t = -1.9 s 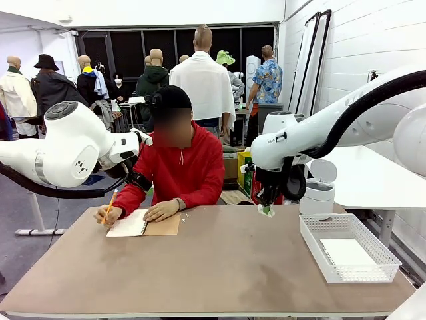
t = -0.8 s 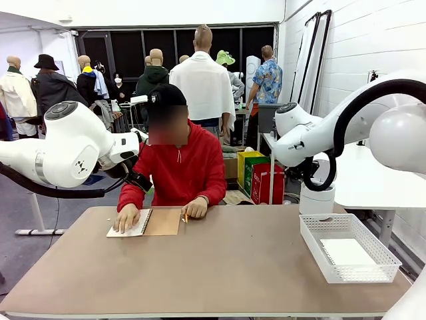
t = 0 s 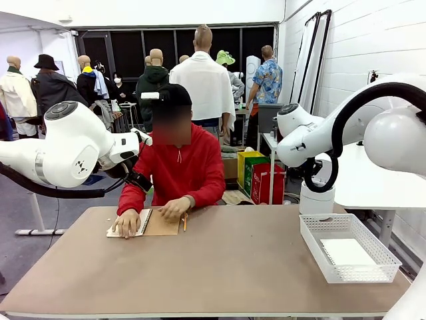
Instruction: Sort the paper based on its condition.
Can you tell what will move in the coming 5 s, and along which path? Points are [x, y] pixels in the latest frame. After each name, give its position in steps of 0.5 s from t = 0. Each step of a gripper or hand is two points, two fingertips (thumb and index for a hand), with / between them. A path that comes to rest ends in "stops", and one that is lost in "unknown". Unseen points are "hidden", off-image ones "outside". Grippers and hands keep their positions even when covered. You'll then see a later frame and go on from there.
hand on the left: [138, 231]/[134, 235] [138, 227]/[135, 235] [137, 226]/[135, 233] [137, 226]/[135, 233] [137, 227]/[134, 234] [128, 220]/[122, 227] [119, 213]/[111, 219] [116, 210]/[108, 216] [118, 209]/[111, 217] [120, 210]/[114, 220] [130, 219]/[124, 233]
hand on the right: [158, 210]/[162, 215] [147, 219]/[146, 230] [148, 220]/[146, 230] [148, 220]/[146, 231] [147, 219]/[146, 229] [145, 215]/[145, 223] [143, 210]/[144, 217] [143, 208]/[143, 214] [144, 206]/[144, 212] [145, 205]/[144, 211] [146, 207]/[144, 215]
robot's right gripper: [310, 181]/[308, 182] [314, 180]/[312, 180] [316, 180]/[314, 180] [319, 181]/[318, 181] [322, 183]/[320, 183] [325, 185]/[318, 184] [329, 180]/[313, 179] [331, 179]/[312, 178] stops

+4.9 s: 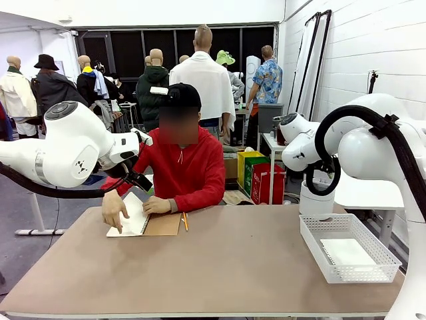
white notebook page: [130, 216] [129, 221] [131, 218] [137, 212] [147, 202] [155, 193] [162, 183] [164, 183] [169, 179] [186, 180] [202, 182]
hand on the left: [128, 217]/[120, 233] [139, 227]/[136, 233] [147, 222]/[143, 229] [158, 213]/[153, 220] [169, 200]/[165, 206] [178, 188]/[174, 194] [178, 171]/[176, 177] [163, 169]/[160, 174] [160, 169]/[156, 176] [148, 187]/[144, 193] [148, 196]/[145, 201]
hand on the right: [144, 205]/[143, 211] [150, 219]/[147, 229] [153, 222]/[148, 232] [154, 224]/[148, 234] [155, 224]/[148, 234] [155, 225]/[148, 234] [155, 225]/[148, 234] [167, 179]/[158, 195] [180, 179]/[175, 186] [196, 185]/[192, 189] [207, 190]/[203, 193]
robot's right gripper: [330, 178]/[311, 177] [314, 167]/[295, 166] [283, 155]/[262, 151] [272, 168]/[253, 166] [279, 169]/[261, 172] [278, 169]/[260, 172] [269, 166]/[251, 170] [257, 172]/[242, 177] [261, 175]/[248, 181] stops

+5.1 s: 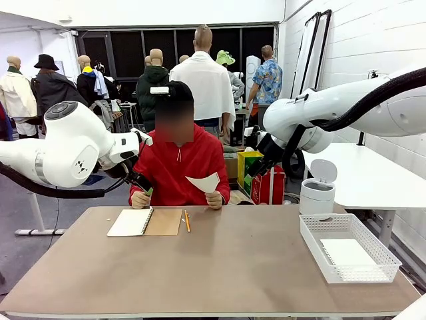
white notebook page: [204, 183] [202, 181] [199, 181] [207, 184] [216, 187] [219, 189] [221, 191] [223, 191] [224, 192] stops
hand on the right: [208, 191]/[204, 194] [207, 190]/[203, 194] [207, 187]/[202, 191] [213, 184]/[210, 191] [219, 184]/[217, 193] [221, 187]/[219, 197] stops
robot's right gripper: [261, 175]/[247, 181] [260, 175]/[247, 181] [262, 175]/[244, 174] [266, 183]/[246, 174] [265, 183]/[245, 174] [261, 192]/[244, 176] [254, 196]/[243, 176] [245, 201]/[236, 181] [239, 200]/[232, 184] [235, 196]/[233, 191] [233, 192]/[233, 192]

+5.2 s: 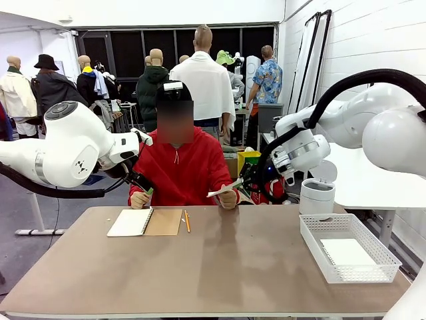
white notebook page: [226, 189] [252, 194] [278, 200] [285, 201] [297, 203] [310, 206] [322, 213] [326, 223] [329, 235] [334, 245] [338, 248]
hand on the left: [148, 197]/[146, 201] [149, 197]/[146, 201] [149, 197]/[146, 201] [143, 192]/[141, 198] [128, 202]/[125, 206] [113, 212]/[110, 214] [119, 207]/[116, 209] [156, 195]/[154, 198] [183, 188]/[181, 192] [176, 192]/[173, 196] [157, 200]/[152, 203]
hand on the right: [222, 187]/[219, 195] [209, 198]/[208, 204] [195, 208]/[198, 212] [187, 214]/[192, 215] [185, 213]/[189, 214] [183, 212]/[187, 214] [210, 191]/[207, 197] [203, 191]/[201, 197] [193, 191]/[190, 197] [184, 192]/[182, 198] [175, 193]/[173, 199]
robot's right gripper: [234, 187]/[234, 187] [249, 175]/[249, 175] [281, 188]/[281, 188] [287, 190]/[286, 190] [288, 190]/[288, 189] [309, 193]/[309, 193] [324, 202]/[324, 202] [328, 211]/[328, 211] [329, 224]/[328, 224] [333, 238]/[332, 238] [341, 245]/[335, 244]

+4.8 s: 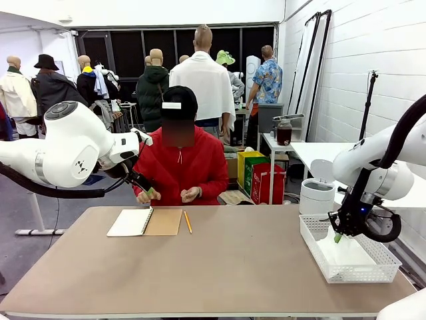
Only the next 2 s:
hand on the left: [160, 196]/[154, 199] [154, 203]/[150, 207] [155, 204]/[151, 208] [157, 205]/[150, 209] [157, 204]/[154, 208]
hand on the right: [182, 192]/[182, 198] [166, 194]/[164, 200] [164, 195]/[162, 202] [164, 195]/[162, 202] [167, 193]/[164, 201]
robot's right gripper: [337, 242]/[336, 241] [345, 247]/[331, 242] [352, 240]/[326, 234] stops

